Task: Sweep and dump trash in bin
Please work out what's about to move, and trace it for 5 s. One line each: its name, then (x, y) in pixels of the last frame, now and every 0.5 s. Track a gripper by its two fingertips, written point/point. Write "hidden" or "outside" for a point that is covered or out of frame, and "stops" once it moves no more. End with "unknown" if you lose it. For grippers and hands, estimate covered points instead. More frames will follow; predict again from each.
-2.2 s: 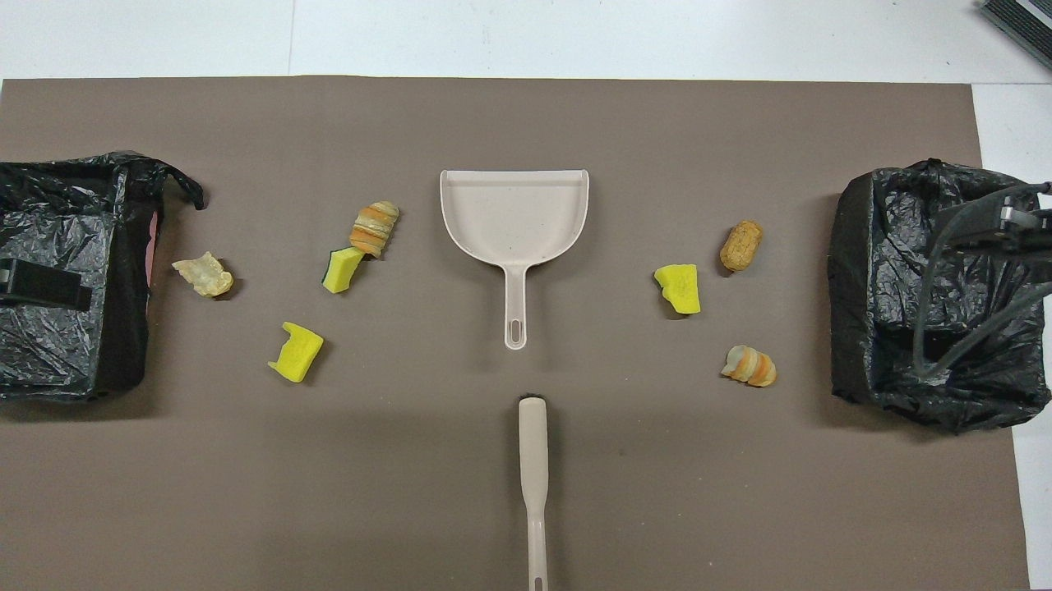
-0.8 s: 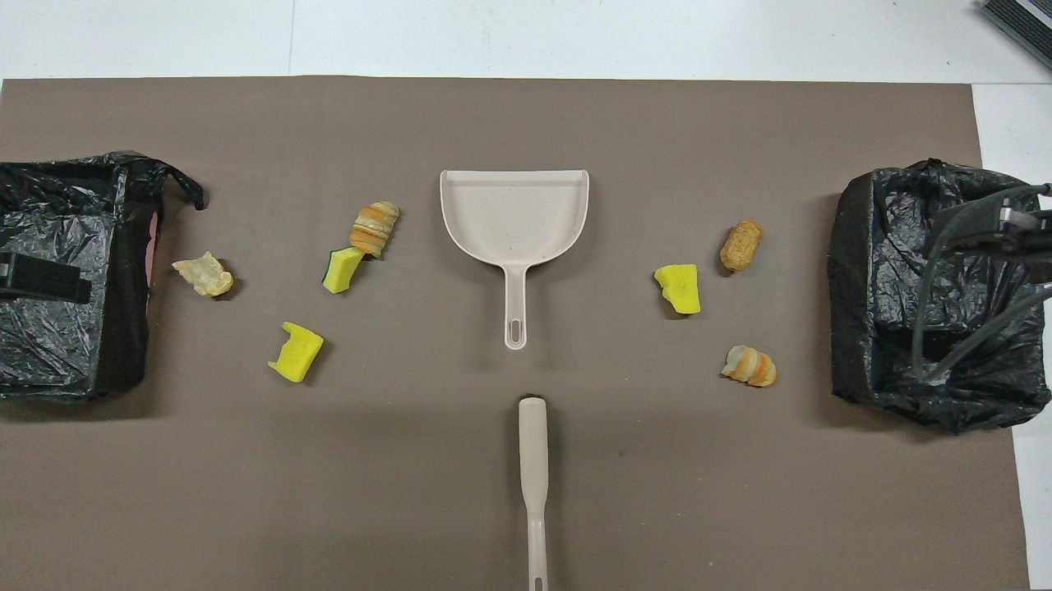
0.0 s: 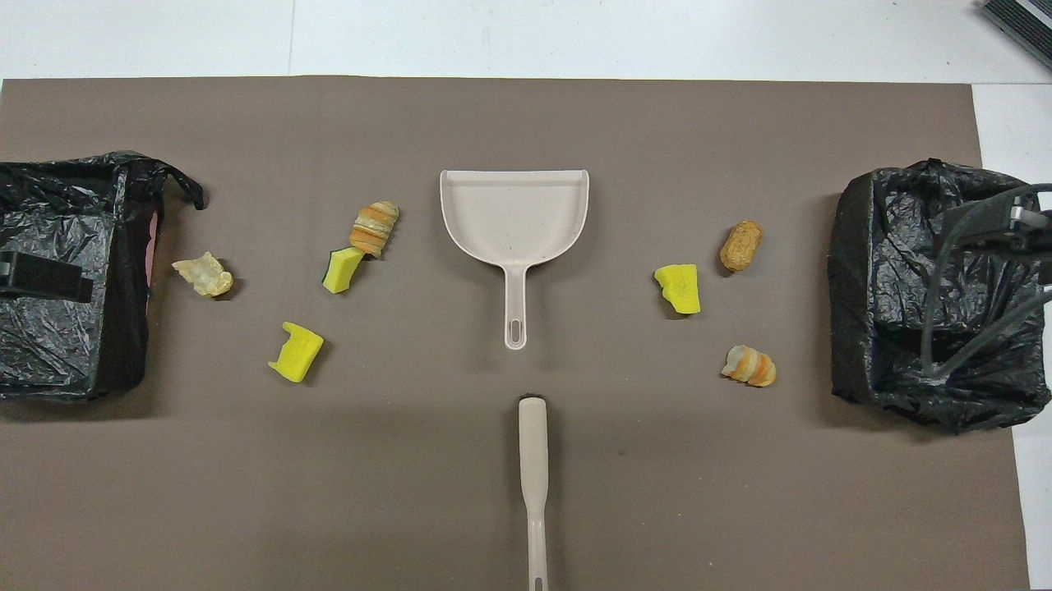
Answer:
beige dustpan: (515, 230) (515, 230) (515, 230) (515, 230) (515, 230) (515, 230) (515, 230) (518, 224) (519, 196) (512, 232) (535, 260)
beige hand brush: (534, 492) (534, 492) (534, 492) (534, 492) (534, 492) (534, 492) (534, 492) (529, 493) (510, 495) (403, 417) (276, 350)
robot's left gripper: (80, 290)/outside (122, 297)/(32, 293) (279, 324)/(200, 314) (411, 408)/(340, 393) (504, 482)/(439, 466) (553, 534)/(489, 525) (551, 530)/(501, 525) (538, 525)/(519, 523) (518, 520)/(501, 519) (418, 438)/(401, 442) (289, 359)/(271, 363)
robot's right gripper: (1039, 271)/(938, 247) (1040, 271)/(940, 247) (1016, 275)/(917, 253) (796, 249)/(715, 235) (616, 271)/(548, 261) (551, 284)/(491, 280) (536, 292)/(500, 290) (531, 285)/(511, 285) (565, 262)/(546, 271) (584, 257)/(574, 275) (618, 267)/(616, 287)

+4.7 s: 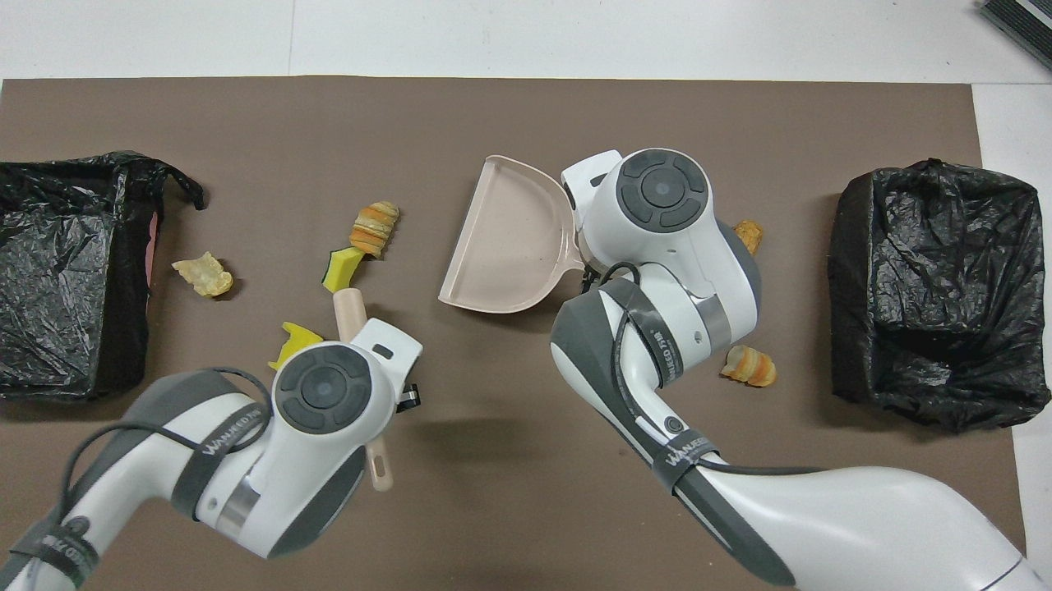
beige dustpan: (519, 241) (545, 271) (539, 287) (532, 297) (530, 304) (529, 305) (529, 306) (529, 308) stops
beige hand brush: (363, 389) (225, 328) (194, 315) (271, 299) (384, 315) (456, 334) (389, 303) (366, 288) (395, 314) (421, 364) (370, 325)
orange striped bread piece: (375, 228) (375, 228) (375, 228) (375, 228) (430, 227) (454, 232) (438, 222) (434, 217) (439, 227) (443, 248) (445, 248)
pale torn bread piece: (204, 274) (204, 274) (213, 276) (299, 259) (420, 275) (500, 302) (500, 301) (500, 302) (508, 310) (525, 324) (526, 325)
small yellow-green sponge piece: (342, 269) (342, 269) (342, 269) (348, 273) (425, 306) (521, 348) (520, 349) (520, 351) (522, 354) (525, 359) (528, 361)
robot's left gripper: (379, 408)/(362, 413) (240, 339)/(221, 343) (189, 340)/(171, 344) (292, 320)/(276, 324) (386, 331)/(371, 331) (475, 358)/(459, 359) (416, 325)/(399, 329) (355, 299)/(340, 300) (403, 337)/(388, 333) (432, 404)/(417, 397) (347, 326)/(331, 321)
robot's right gripper: (599, 256)/(592, 275) (624, 263)/(623, 283) (612, 271)/(611, 291) (606, 281)/(606, 301) (608, 288)/(608, 308) (607, 291)/(607, 311) (606, 292)/(607, 312) (607, 294)/(607, 313) (609, 298)/(609, 318) stops

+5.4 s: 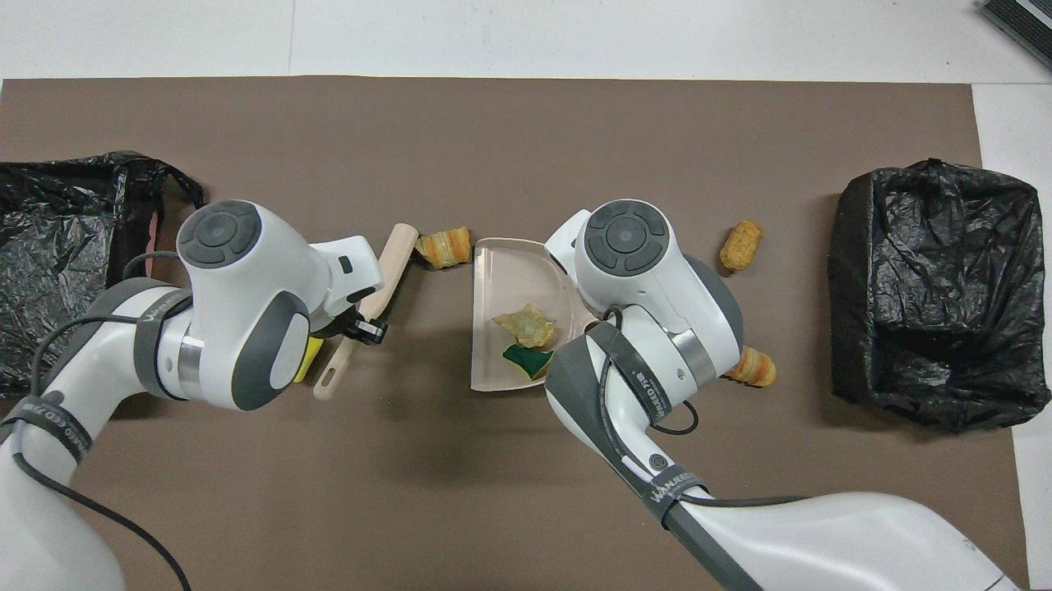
beige hand brush: (365, 310) (421, 380) (428, 377) (415, 361) (344, 392) (278, 422) (303, 397) (341, 321) (395, 325) (456, 366) (424, 360)
orange striped bread piece: (445, 248) (470, 281) (465, 270) (466, 254) (468, 253) (470, 253) (470, 253) (470, 253) (488, 261) (539, 291) (550, 294)
notched yellow sponge piece: (296, 351) (296, 351) hidden hidden hidden (297, 350) (320, 321) (367, 250) (442, 250) (504, 288) (511, 290)
robot's left gripper: (365, 334)/(351, 329) (417, 406)/(403, 398) (410, 401)/(396, 393) (415, 387)/(400, 378) (312, 368)/(294, 367) (292, 447)/(273, 455) (321, 416)/(305, 423) (356, 340)/(340, 343) (399, 347)/(383, 345) (472, 398)/(457, 392) (421, 366)/(406, 362)

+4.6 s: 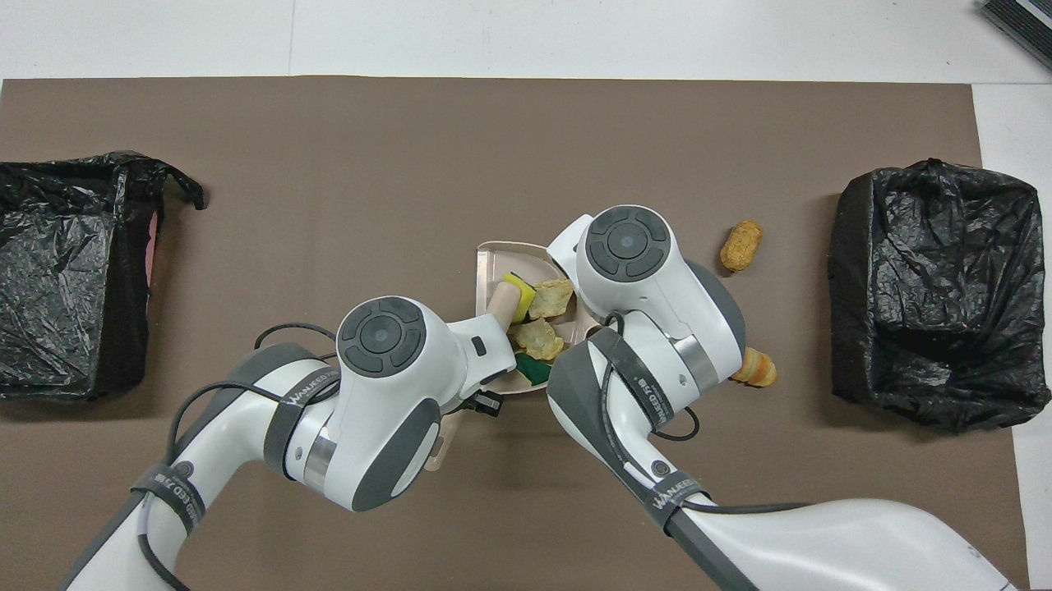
beige dustpan: (533, 318) (535, 317) (547, 305) (605, 273) (766, 266) (905, 270) (992, 273) (1028, 277) (1037, 279) (1045, 273) (1049, 258)
beige hand brush: (470, 376) (412, 356) (387, 359) (448, 428) (483, 472) (492, 483) stops
orange striped bread piece: (551, 299) (550, 293) (560, 279) (620, 249) (775, 242) (912, 247) (1002, 250) (1039, 258) (1000, 265) (932, 255) (899, 246)
pale torn bread piece: (536, 338) (531, 333) (538, 320) (597, 291) (750, 288) (883, 293) (974, 295) (1012, 300) (966, 305) (913, 301) (893, 297)
small yellow-green sponge piece: (531, 368) (530, 365) (538, 355) (593, 330) (744, 328) (877, 334) (966, 335) (1002, 338) (1006, 340) (1018, 337) hidden
notched yellow sponge piece: (518, 297) (509, 287) (513, 270) (572, 237) (728, 229) (866, 233) (958, 236) (997, 242) (958, 242) (928, 241) (920, 241)
robot's left gripper: (472, 399)/(457, 393) (401, 357)/(386, 354) (381, 376)/(364, 376) (459, 449)/(441, 450) (505, 508)/(488, 508) (500, 498)/(473, 500) (453, 409)/(390, 417) (299, 325)/(231, 324) (145, 321)/(63, 316) (116, 321)/(28, 316) (116, 321)/(28, 316)
robot's right gripper: (613, 306)/(613, 326) (613, 306)/(613, 326) (624, 299)/(624, 319) (701, 266)/(699, 288) (858, 260)/(858, 283) (1019, 270)/(1018, 295) outside outside outside outside outside

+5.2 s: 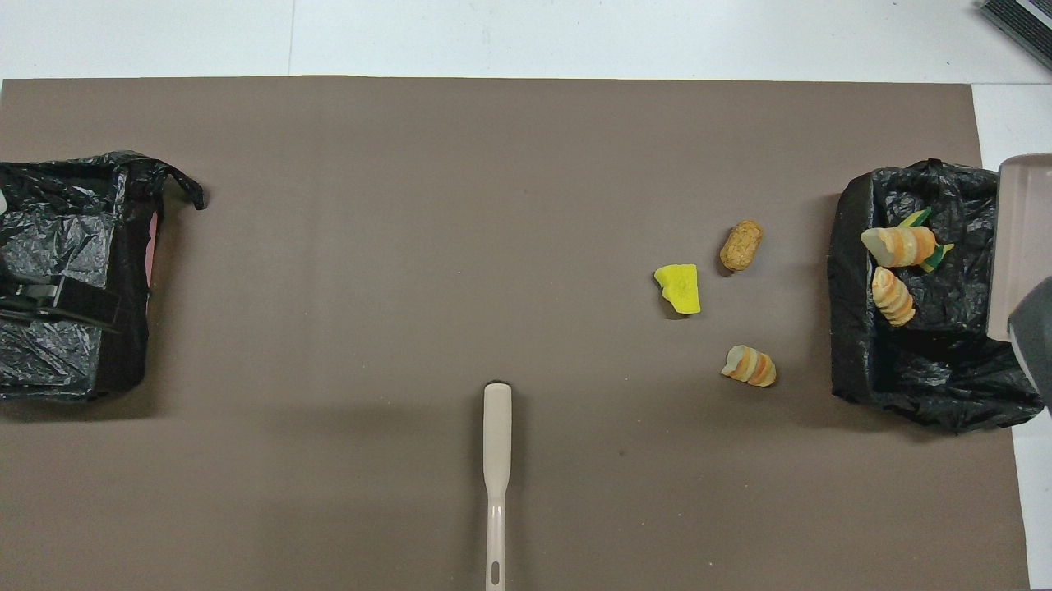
beige dustpan: (1049, 250) (1045, 250) (1041, 252) (1010, 223) (939, 173) (867, 145) (777, 118) (596, 135) (535, 174) (488, 216) (478, 226)
robot's right gripper: outside outside outside outside (1031, 195)/(1013, 219) (892, 202)/(866, 218) (737, 202)/(712, 208) (604, 220)/(581, 220) (511, 266)/(490, 265) (485, 291)/(464, 290) (485, 293)/(465, 292)

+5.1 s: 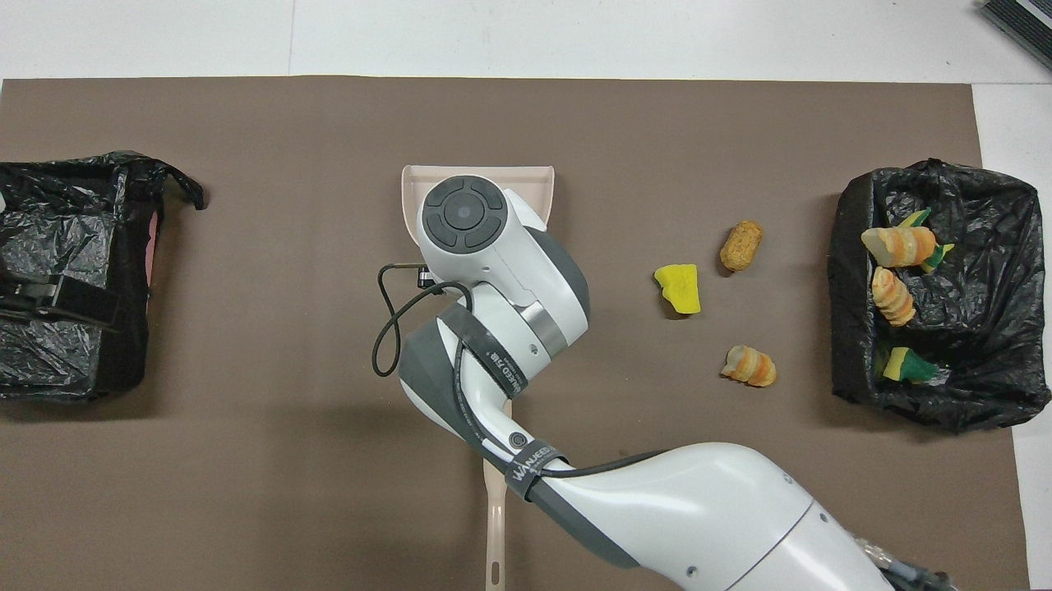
beige hand brush: (496, 483) (496, 483) (496, 483) (496, 483) (496, 483) (496, 483) (496, 483) (496, 483) (494, 483) (540, 478) (594, 473)
robot's left gripper: (115, 320)/(26, 315) (115, 320)/(26, 315) (115, 320)/(26, 315) (115, 320)/(26, 315) (115, 320)/(26, 315) (115, 320)/(26, 315) (115, 320)/(26, 315) (115, 320)/(26, 315) (115, 320)/(26, 315) (117, 326)/(28, 320) (183, 296)/(92, 284)
robot's right gripper: (484, 293)/(464, 293) (486, 290)/(461, 289) (507, 273)/(460, 270) (541, 356)/(483, 352) (560, 482)/(499, 481) (553, 525)/(495, 523) (520, 529)/(466, 528) (511, 539)/(471, 539) (501, 538)/(483, 537) (531, 537)/(513, 535) (621, 529)/(603, 524)

